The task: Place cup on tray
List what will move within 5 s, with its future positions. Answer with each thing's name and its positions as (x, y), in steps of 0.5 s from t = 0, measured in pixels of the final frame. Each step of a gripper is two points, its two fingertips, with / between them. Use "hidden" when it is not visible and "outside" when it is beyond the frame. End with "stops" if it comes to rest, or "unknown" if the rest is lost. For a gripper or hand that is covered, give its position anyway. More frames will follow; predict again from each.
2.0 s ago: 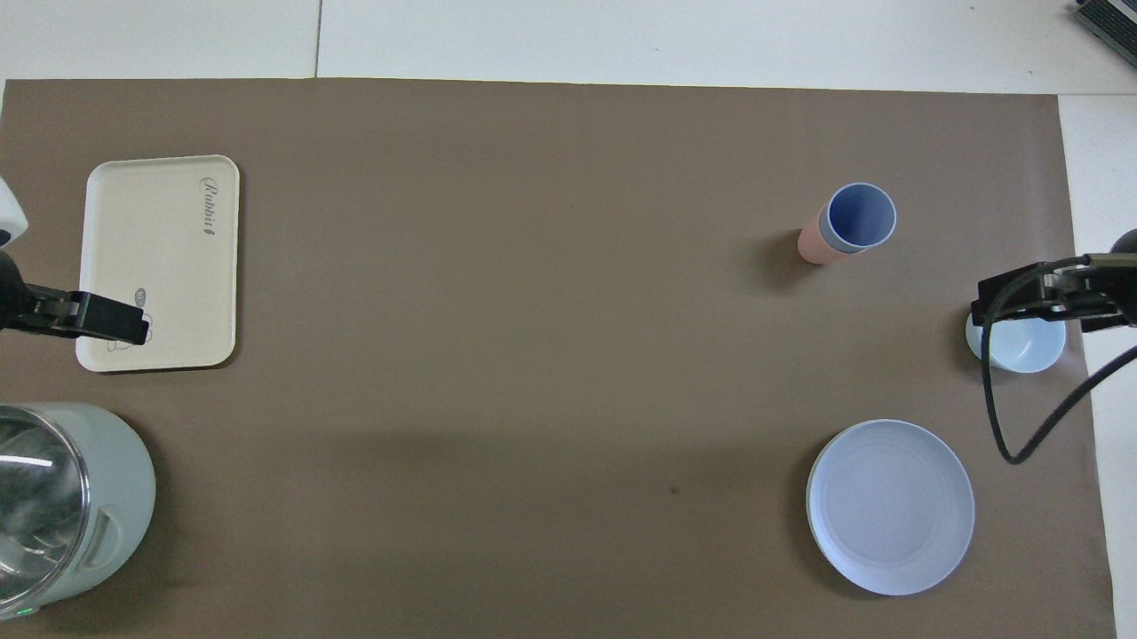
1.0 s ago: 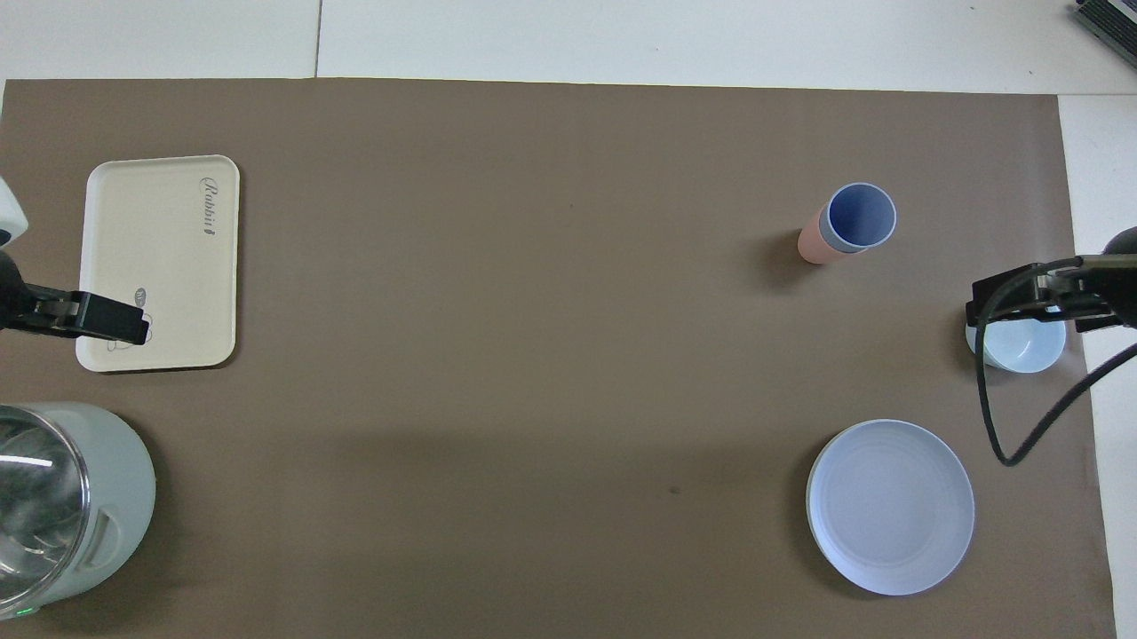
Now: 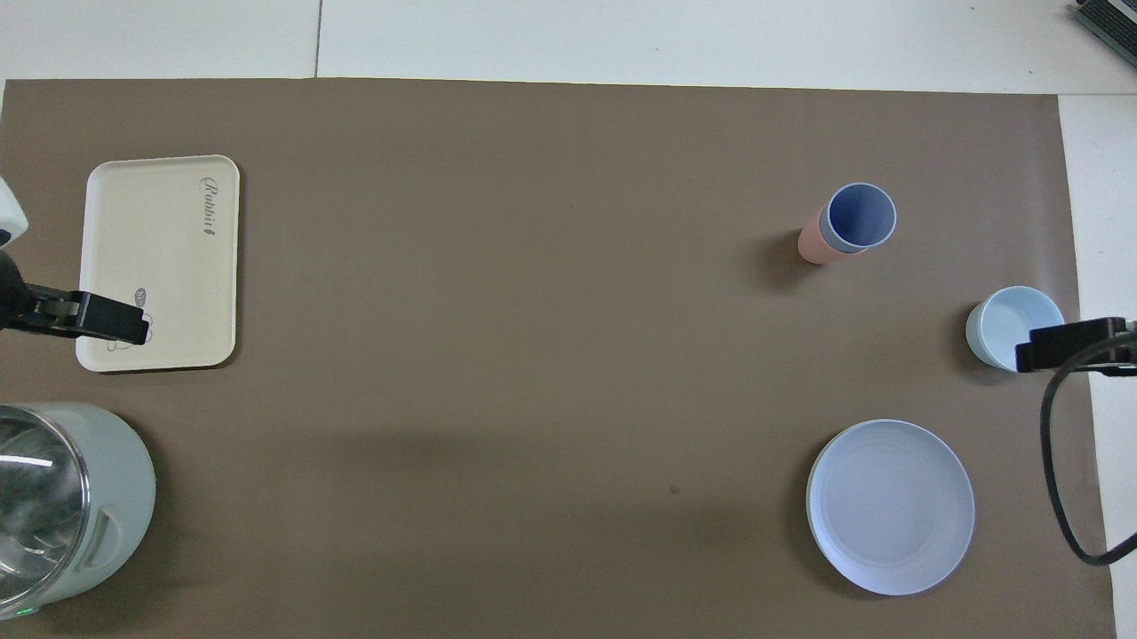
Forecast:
blue cup: (853, 220) (853, 220) (853, 220) (853, 220) (853, 220) (853, 220) (853, 220) (843, 219) (790, 224) (679, 239) (601, 240)
pink cup: (837, 231) (837, 231) (837, 231) (837, 231) (837, 231) (837, 231) (837, 231) (831, 230) (789, 232) (684, 243) (617, 245)
robot's left gripper: (140, 332)/(43, 324) (140, 332)/(43, 324) (140, 332)/(43, 324) (140, 332)/(43, 324) (140, 332)/(43, 324) (140, 332)/(43, 324) (140, 332)/(43, 324) (141, 324)/(43, 316) (141, 291)/(45, 290) (212, 180)/(147, 238) (479, 216)/(408, 267)
robot's right gripper: outside/(1034, 360) (1132, 339)/(1026, 324) (1049, 260)/(977, 214) (967, 229)/(927, 171) (917, 226)/(894, 168) (878, 234)/(860, 176) (853, 255)/(839, 196) (848, 263)/(833, 204) (793, 267)/(781, 217) (695, 280)/(679, 223) (626, 283)/(614, 223)

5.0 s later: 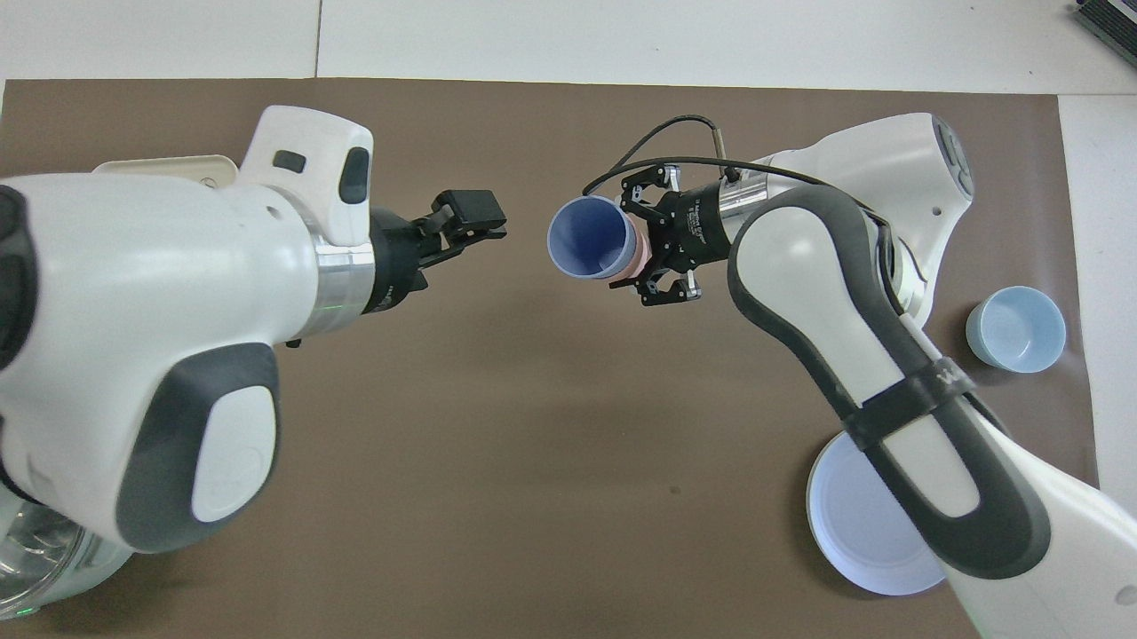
blue cup: (593, 240) (558, 240) (561, 240) (560, 239) (513, 219) (324, 200) (145, 216) (127, 237) (142, 243) stops
pink cup: (611, 245) (583, 245) (583, 245) (583, 245) (605, 232) (711, 203) (810, 232) (828, 242) (836, 246) stops
robot's left gripper: (494, 222)/(422, 272) (561, 260)/(494, 298) (552, 240)/(505, 272) (533, 253)/(530, 256) (481, 239)/(478, 242) (268, 216)/(264, 219) (90, 229)/(87, 231) (91, 247)/(87, 248) (117, 241)/(89, 255) (78, 216)/(10, 242) (213, 269)/(129, 260)
robot's right gripper: (617, 281)/(605, 220) (583, 281)/(573, 219) (583, 281)/(574, 218) (583, 281)/(573, 218) (600, 270)/(592, 207) (707, 244)/(708, 183) (806, 270)/(807, 217) (813, 273)/(815, 223) (822, 279)/(827, 229) (841, 292)/(846, 232) (914, 284)/(881, 235)

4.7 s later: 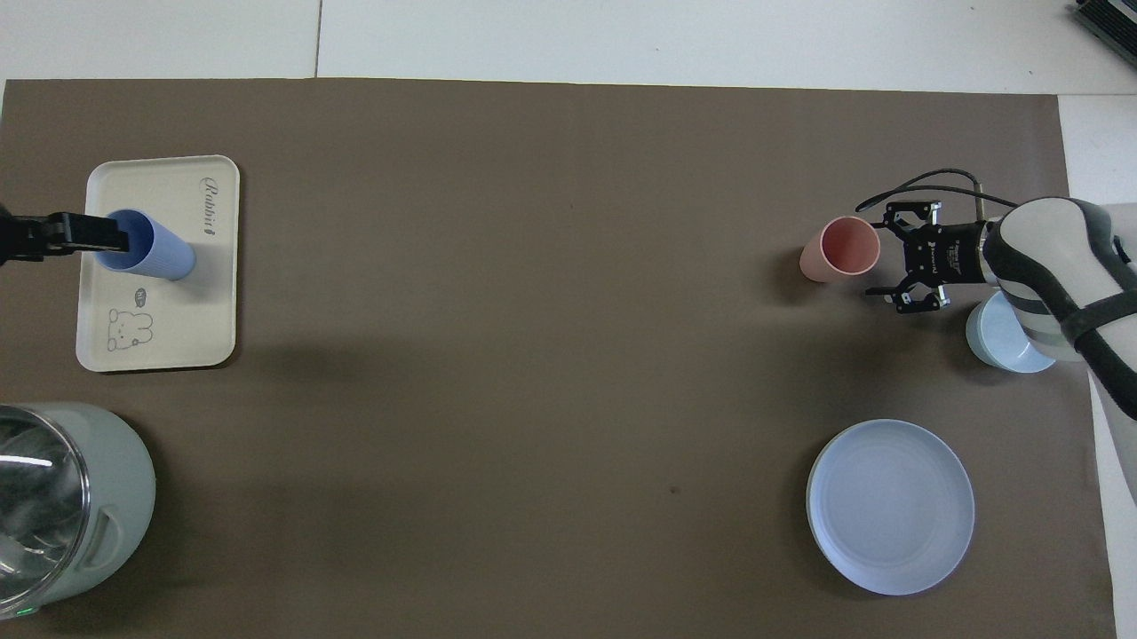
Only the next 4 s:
robot's left gripper: (118, 239)/(37, 250) (206, 279)/(117, 268) (124, 291)/(16, 279) (147, 282)/(45, 271) (148, 284)/(47, 273) (168, 275)/(72, 267) (167, 290)/(70, 283) (163, 302)/(65, 295) (162, 302)/(64, 295)
robot's right gripper: (867, 288)/(862, 229) (936, 266)/(887, 229) (952, 257)/(887, 242) (995, 266)/(917, 259) (1084, 260)/(987, 256) (1075, 273)/(975, 273) (1083, 286)/(982, 286) stops

